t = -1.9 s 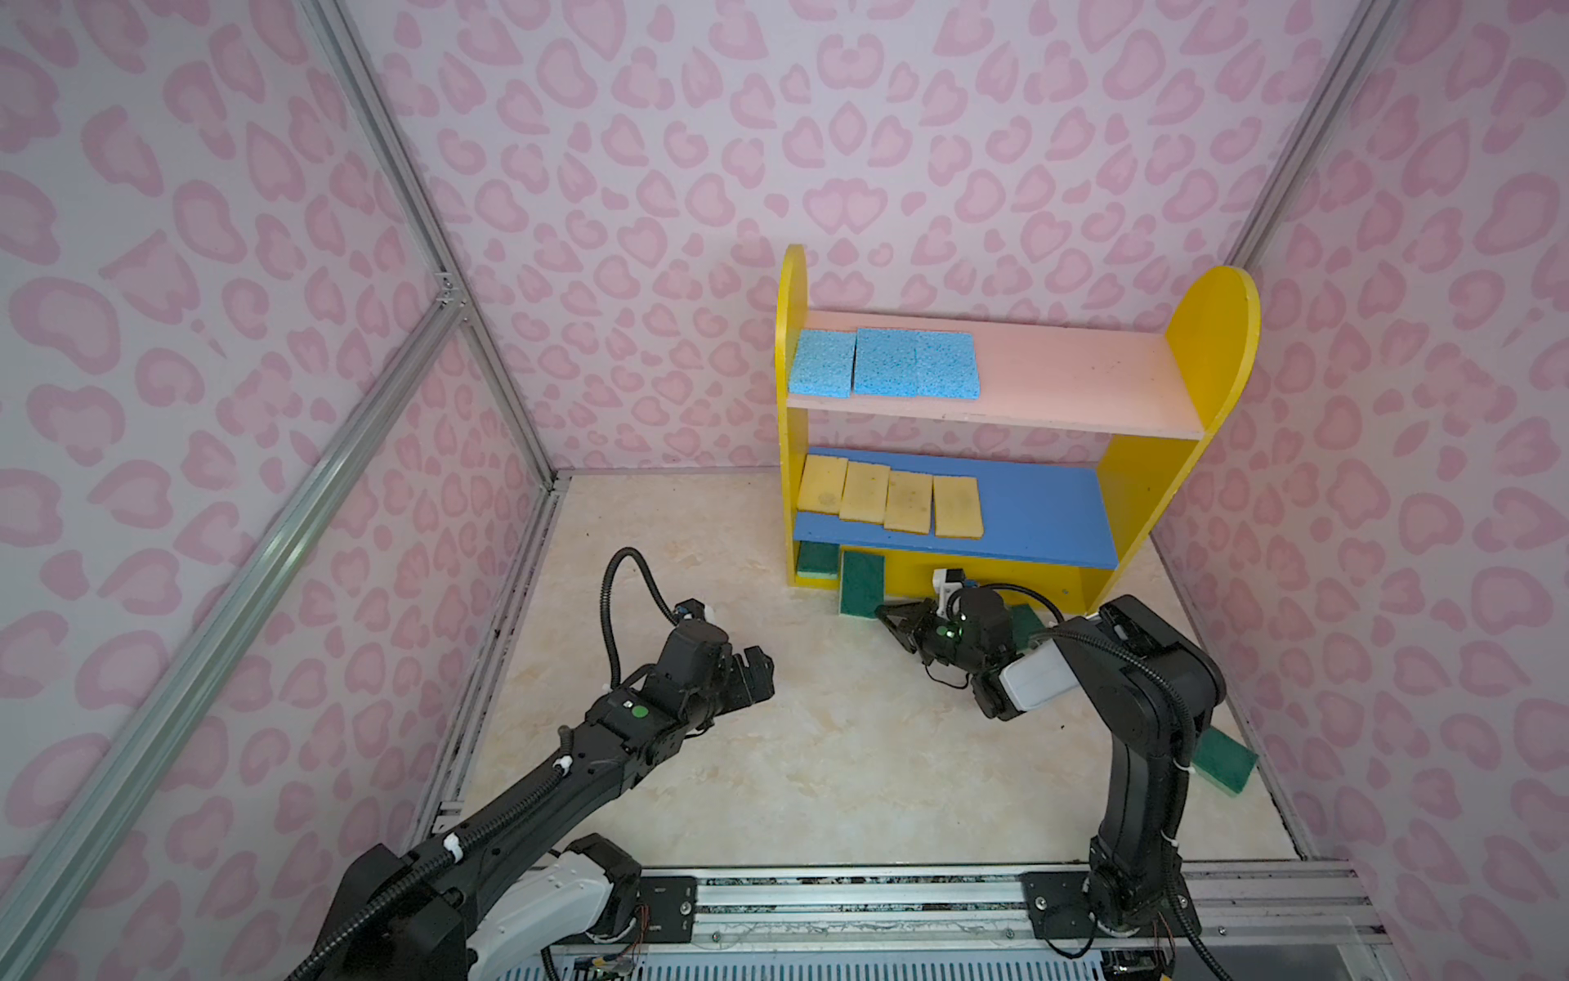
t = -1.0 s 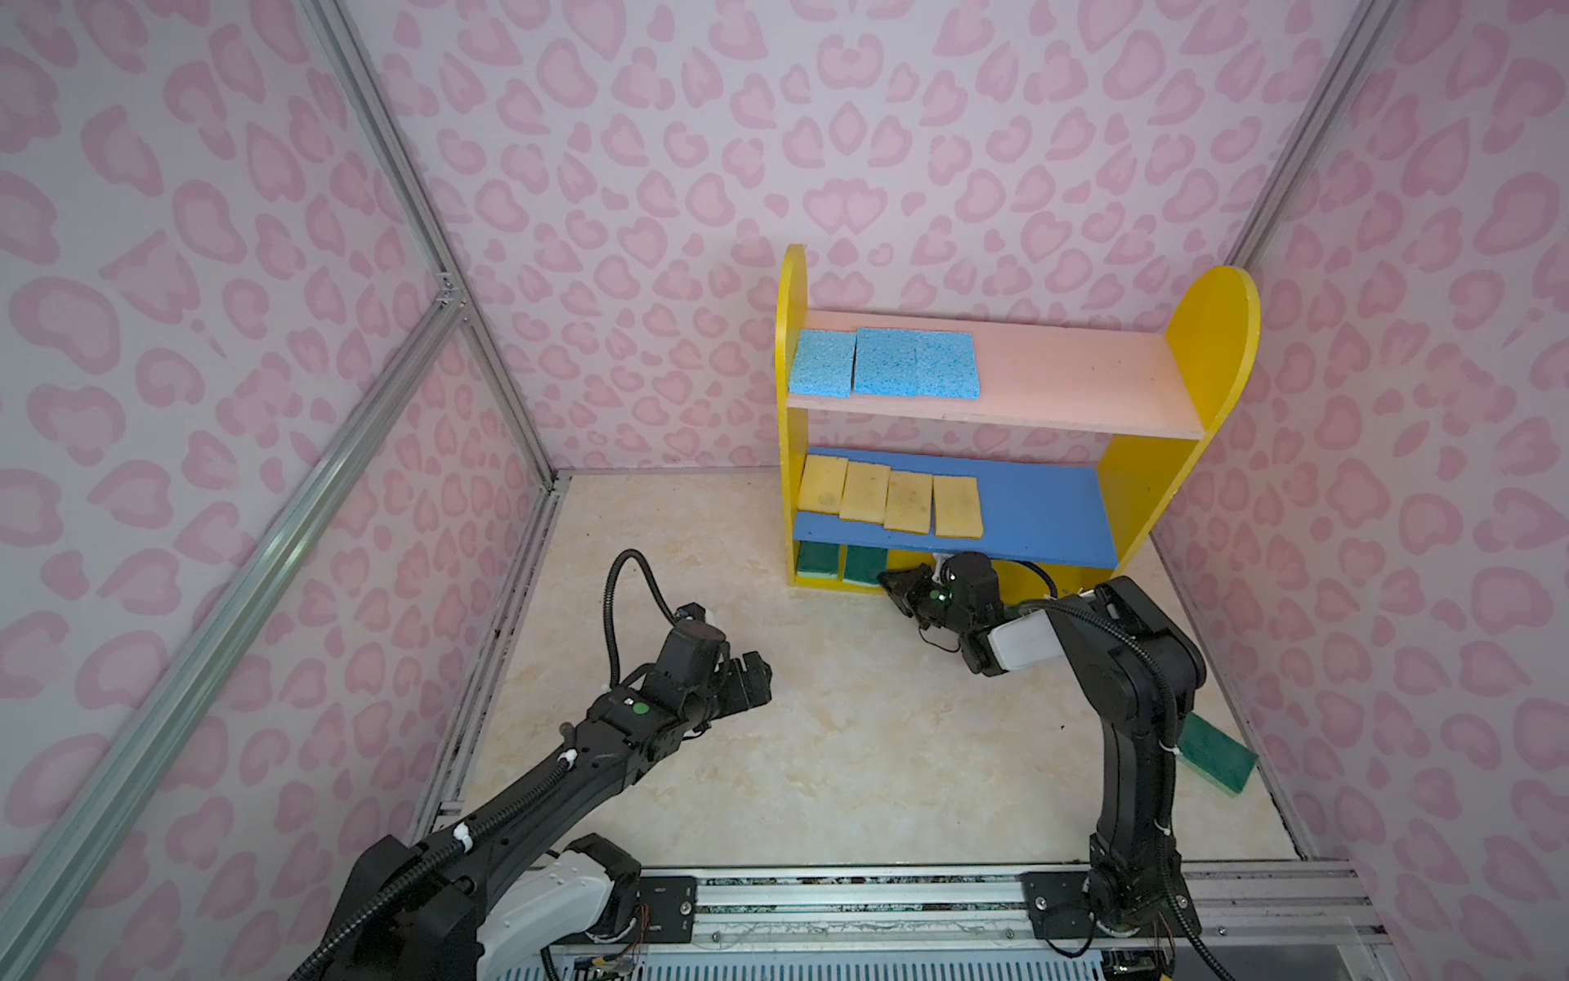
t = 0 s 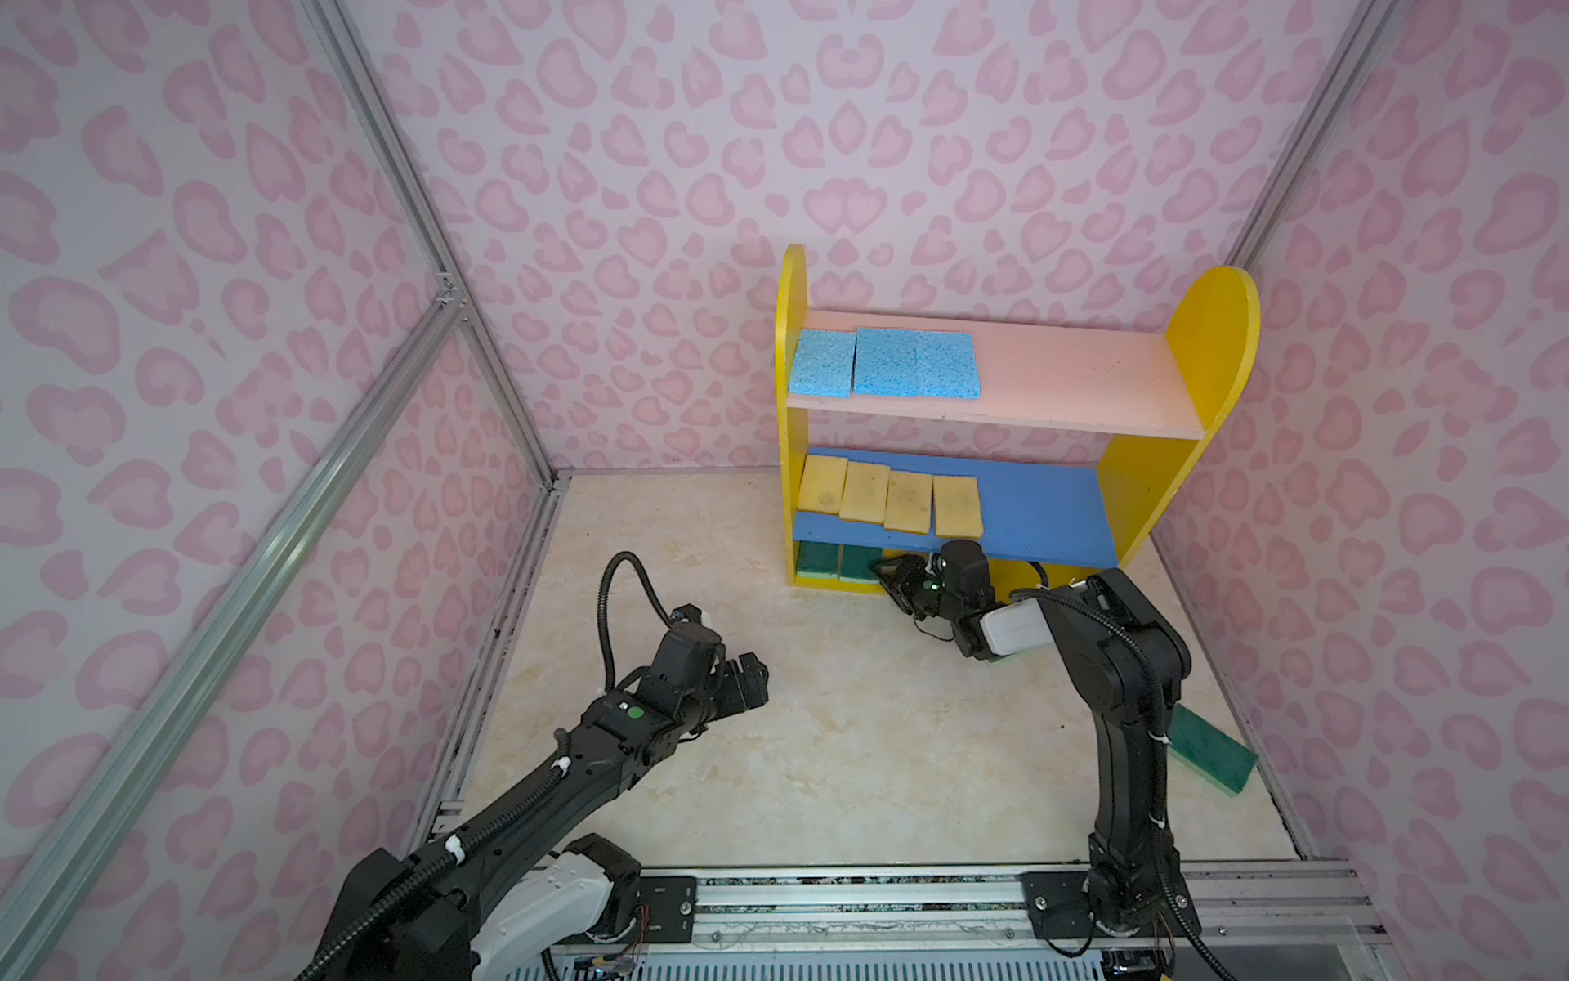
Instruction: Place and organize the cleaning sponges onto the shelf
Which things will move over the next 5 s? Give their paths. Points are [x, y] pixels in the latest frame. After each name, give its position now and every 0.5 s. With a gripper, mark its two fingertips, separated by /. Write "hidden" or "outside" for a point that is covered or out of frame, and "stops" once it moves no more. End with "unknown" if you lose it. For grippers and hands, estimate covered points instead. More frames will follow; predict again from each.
green sponge: [1008, 633] [1008, 633] hidden hidden [1008, 633] [1008, 633] [1008, 633] [995, 629] [897, 635] [875, 684] [876, 684]
robot's left gripper: [713, 688]/[766, 671] [711, 688]/[765, 672] [713, 689]/[767, 675] [738, 684]/[793, 669] [773, 675]/[826, 664] [771, 675]/[825, 664] [765, 673]/[820, 662] [752, 679]/[807, 668] [753, 692]/[796, 687] [772, 711]/[814, 709] [818, 696]/[850, 695]
robot's right gripper: [872, 564]/[880, 577] [864, 568]/[881, 590] [871, 593]/[889, 611] [974, 628]/[994, 657] [990, 654]/[1007, 685] [986, 650]/[998, 674] [996, 655]/[999, 661] [995, 646]/[996, 647] [910, 670]/[911, 670] [879, 696]/[902, 697] [913, 689]/[938, 695]

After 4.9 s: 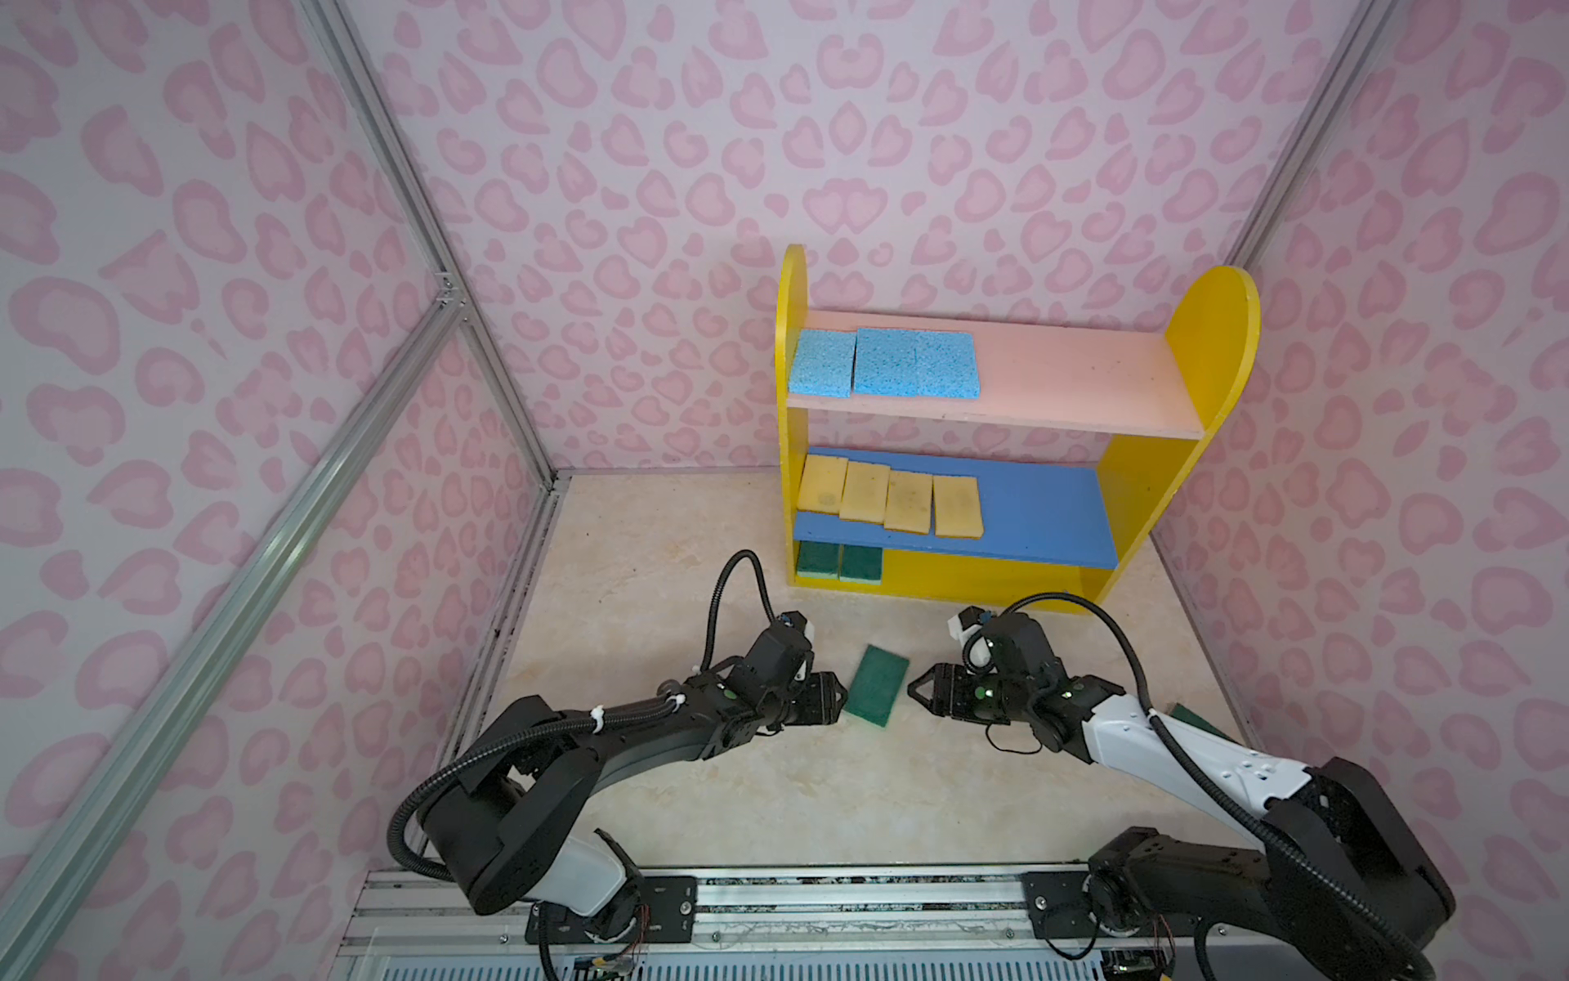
green sponge: [875, 684] [878, 684] [883, 679] [869, 656] [873, 637] [877, 634] [893, 628] [905, 595] [909, 576] [907, 569] [904, 562]
robot's left gripper: [814, 698]/[847, 697] [848, 692]/[871, 692] [862, 685]/[864, 685] [853, 666]/[855, 666] [859, 651]/[861, 650] [859, 648]/[861, 647] [819, 653]/[869, 634] [756, 673]/[808, 655] [724, 680]/[778, 663] [715, 678]/[769, 661] [711, 679]/[766, 662]
robot's right gripper: [909, 690]/[934, 695] [932, 691]/[956, 698] [941, 691]/[963, 700] [919, 689]/[935, 702] [895, 671]/[908, 682] [894, 670]/[897, 672] [915, 660]/[915, 660] [924, 625]/[924, 625] [927, 606]/[927, 606] [925, 585]/[925, 586] [921, 581]/[922, 581]

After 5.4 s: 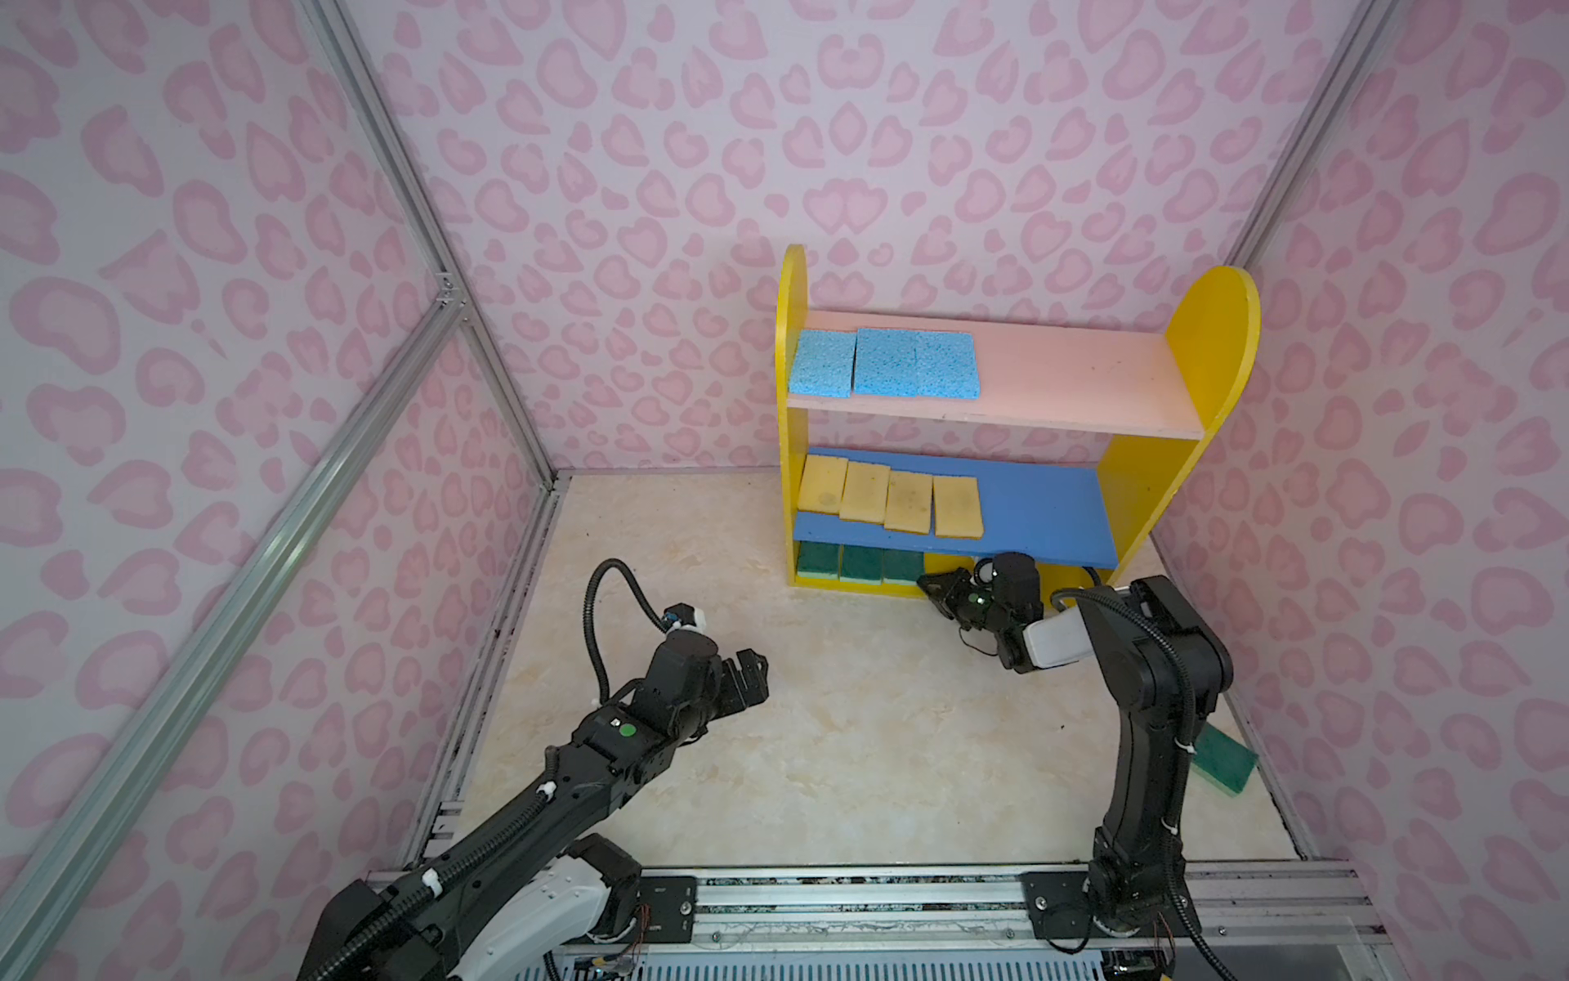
green sponge: [1209, 748] [1209, 748] [1209, 748] [1209, 748] hidden hidden hidden hidden hidden [1069, 667] [956, 660]
robot's left gripper: [711, 680]/[765, 662] [712, 680]/[766, 662] [712, 676]/[766, 658] [726, 680]/[779, 669] [741, 691]/[794, 682] [748, 696]/[800, 688] [749, 697]/[801, 689] [748, 696]/[799, 687] [748, 695]/[799, 686] [751, 685]/[802, 675] [739, 679]/[788, 664]
robot's right gripper: [919, 580]/[919, 580] [909, 573]/[915, 581] [908, 578]/[924, 595] [942, 612]/[970, 626] [1076, 672]/[1112, 696] [1154, 722]/[1189, 763] [1155, 733]/[1183, 769] [1168, 741]/[1180, 758] [1164, 737]/[1165, 738] [1099, 705]/[1100, 706] [948, 703]/[949, 704]

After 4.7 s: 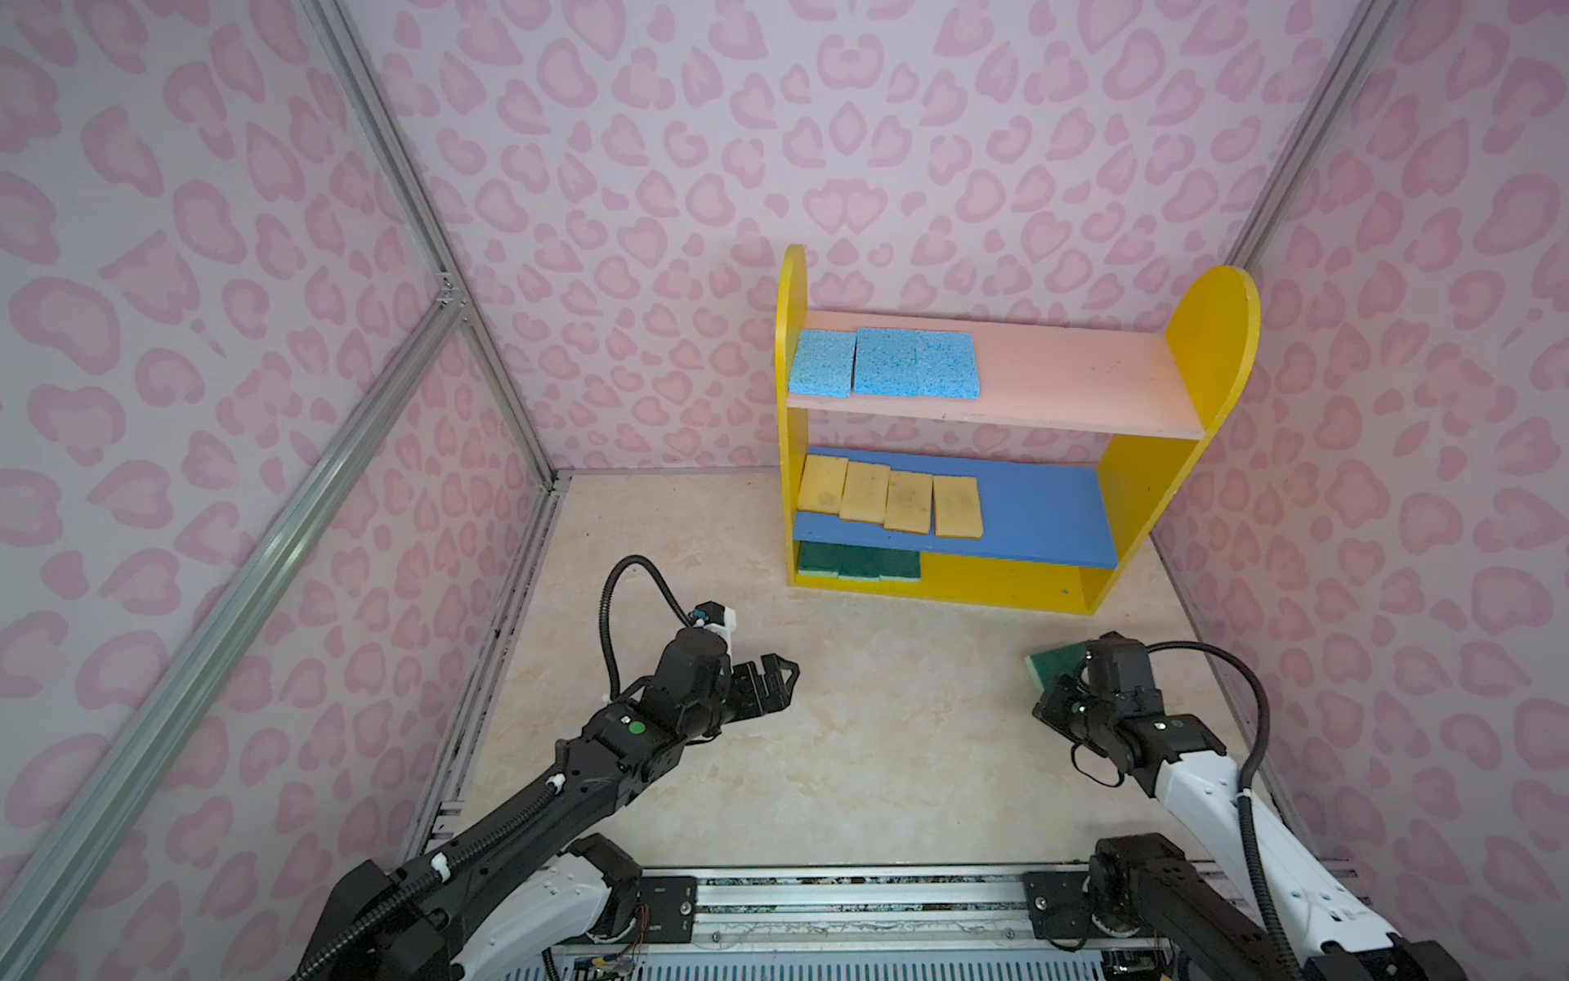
green sponge: [1069, 667] [918, 670] [862, 685] [865, 686] [869, 687] [866, 679] [861, 649] [860, 636] [860, 628] [907, 616] [939, 596]
robot's left gripper: [746, 682]/[797, 669] [730, 687]/[778, 670] [762, 707]/[800, 701] [809, 688]/[842, 686] [842, 688]/[867, 688] [854, 680]/[856, 680] [846, 650]/[847, 649] [845, 637]/[846, 636] [845, 632]/[846, 631] [809, 643]/[855, 619] [756, 660]/[806, 640]
robot's right gripper: [1045, 702]/[1045, 703] [890, 715]/[891, 715] [860, 719]/[895, 708] [925, 708]/[957, 709] [949, 703]/[979, 708] [940, 708]/[965, 716] [893, 676]/[909, 686] [873, 666]/[885, 675] [877, 660]/[883, 665] [920, 650]/[921, 651] [951, 627]/[951, 628]

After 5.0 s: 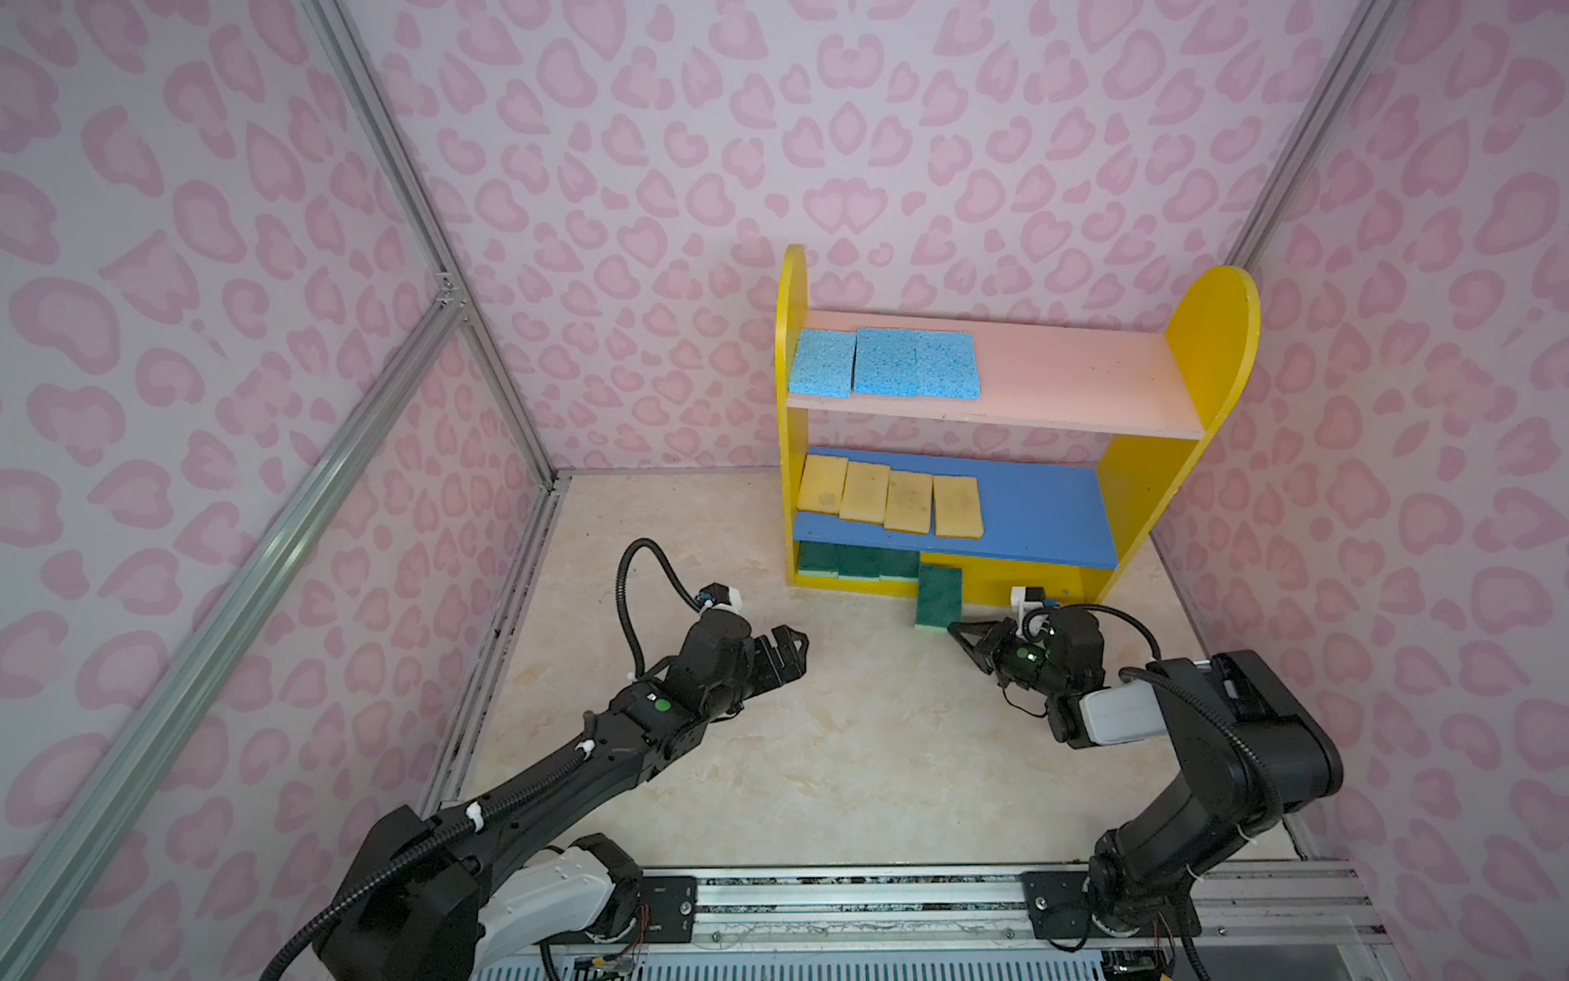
green sponge: [939, 596] [951, 576] [949, 564] stops
robot's left gripper: [756, 660]/[806, 640] [735, 669]/[788, 651] [729, 670]/[783, 652] [722, 667]/[775, 648] [719, 671]/[771, 652] [713, 672]/[764, 652] [710, 673]/[761, 652] [710, 673]/[761, 652] [695, 663]/[748, 641] [630, 667]/[687, 638] [560, 659]/[627, 625]
robot's right gripper: [951, 627]/[951, 628] [961, 608]/[961, 608] [960, 592]/[960, 592] [956, 578]/[963, 597] [962, 601]/[968, 624] [967, 580]/[968, 596] [966, 583]/[967, 591] [960, 576]/[961, 582] [962, 577]/[967, 600] [974, 595]/[996, 617] [1034, 628]/[1095, 645]

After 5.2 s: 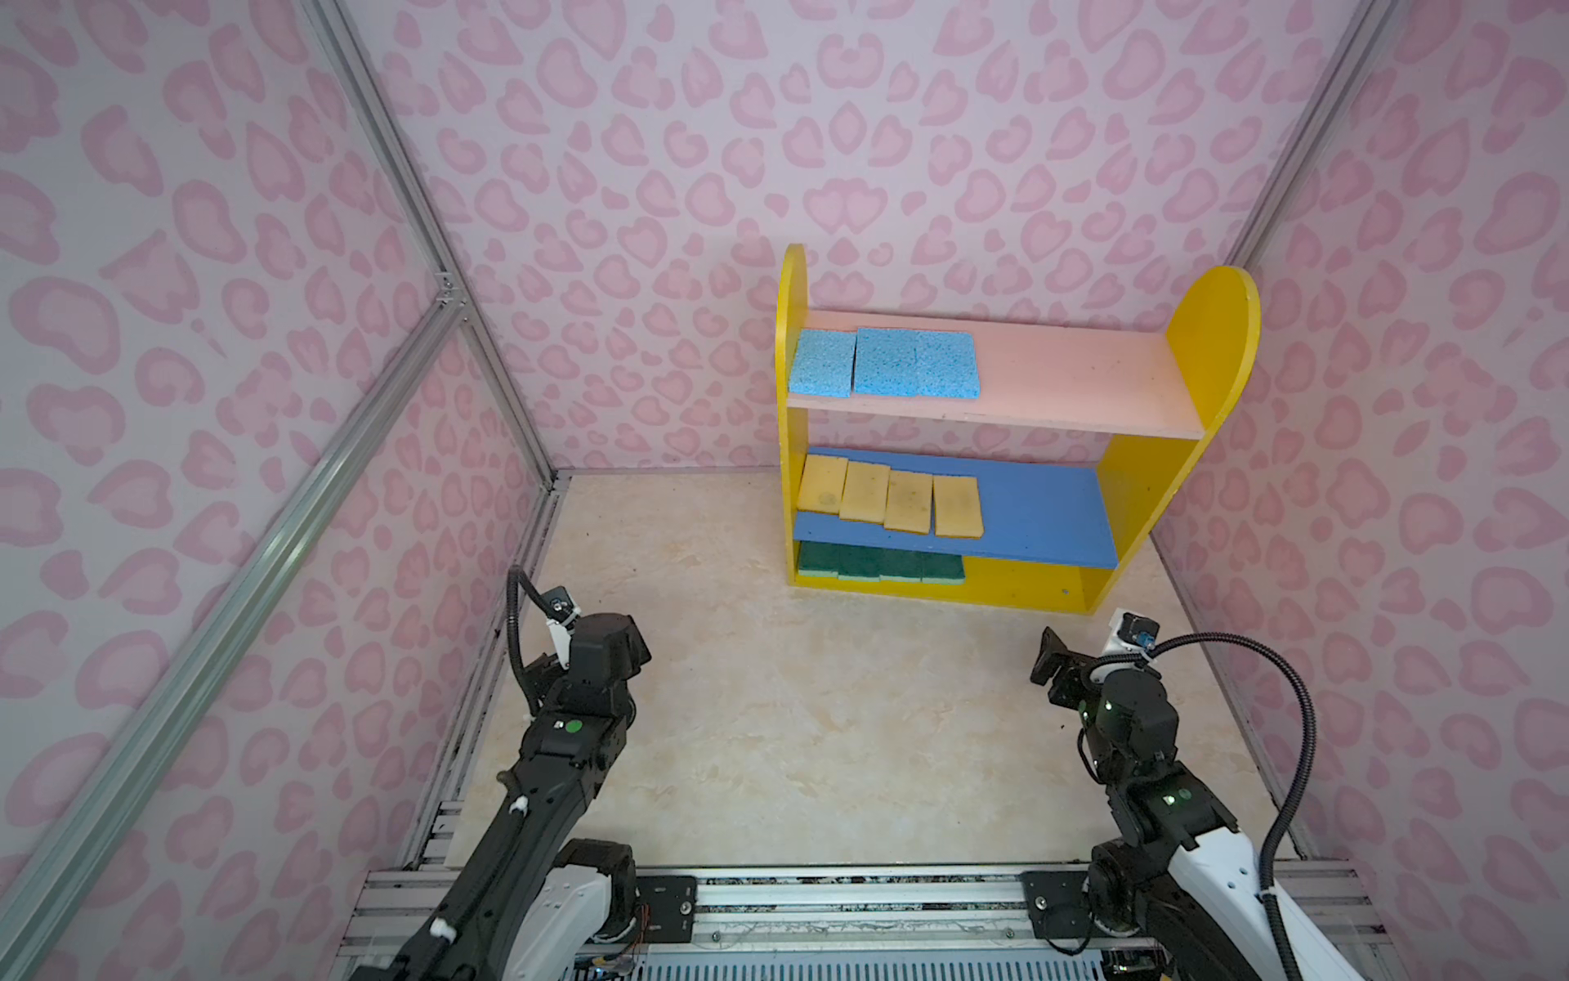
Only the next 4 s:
robot's left gripper: [550, 655]/[614, 624] [562, 639]/[622, 615] [568, 624]/[628, 602] [589, 607]/[650, 594] stops
robot's right gripper: [1048, 631]/[1113, 649] [1054, 611]/[1121, 627] [1072, 627]/[1138, 649] [1052, 583]/[1119, 597] [1045, 590]/[1108, 601] stops

